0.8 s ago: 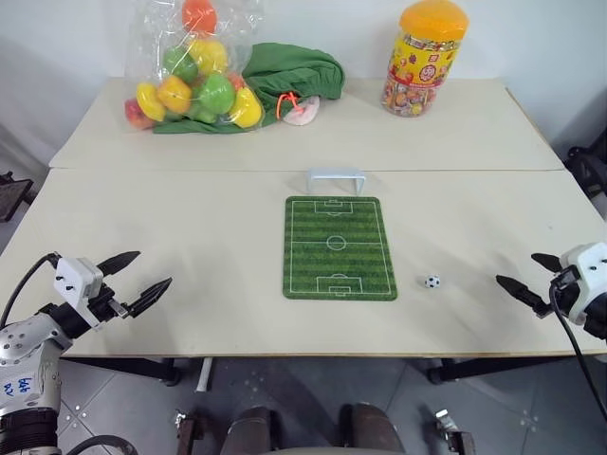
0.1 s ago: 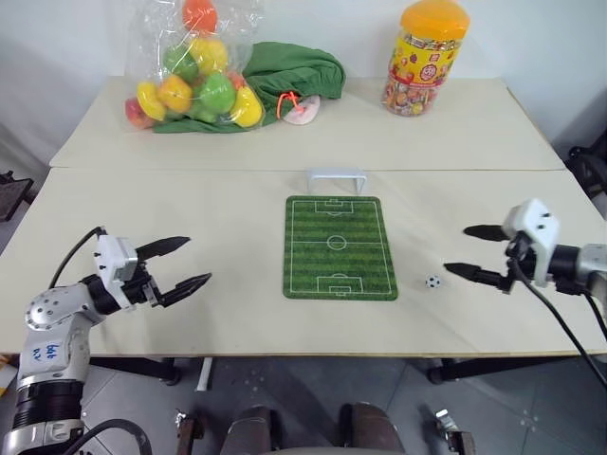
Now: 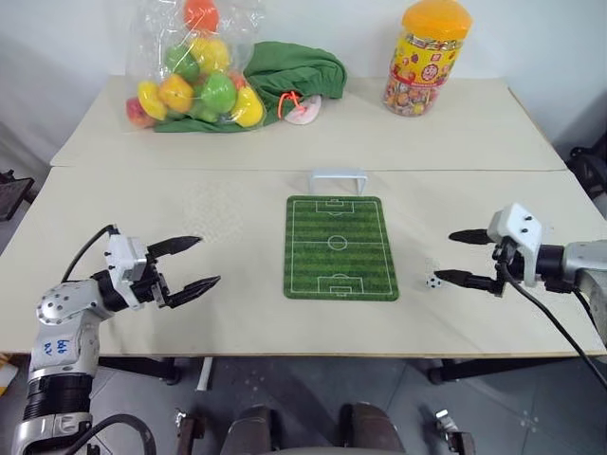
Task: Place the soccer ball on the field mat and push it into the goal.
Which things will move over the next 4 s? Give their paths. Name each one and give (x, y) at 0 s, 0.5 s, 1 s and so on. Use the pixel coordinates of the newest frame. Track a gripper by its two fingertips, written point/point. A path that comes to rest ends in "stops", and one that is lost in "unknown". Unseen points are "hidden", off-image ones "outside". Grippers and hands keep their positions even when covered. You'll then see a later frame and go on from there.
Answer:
small black and white soccer ball: (432, 282) (418, 267) (403, 253) (327, 276) (335, 278) (335, 278) (335, 278) (335, 271) (337, 173)
left gripper: (202, 238)/(221, 277) (208, 241)/(225, 281) (213, 244)/(229, 285) (211, 248)/(227, 289) (205, 252)/(222, 294) (205, 248)/(223, 289) (206, 246)/(222, 289) (208, 249)/(220, 293) (204, 239)/(220, 281)
right gripper: (449, 236)/(433, 273) (423, 239)/(414, 267) (397, 242)/(395, 260) (319, 269)/(320, 284) (324, 272)/(327, 287) (325, 268)/(329, 291) (332, 282)/(333, 288) (321, 278)/(322, 282) (350, 155)/(350, 159)

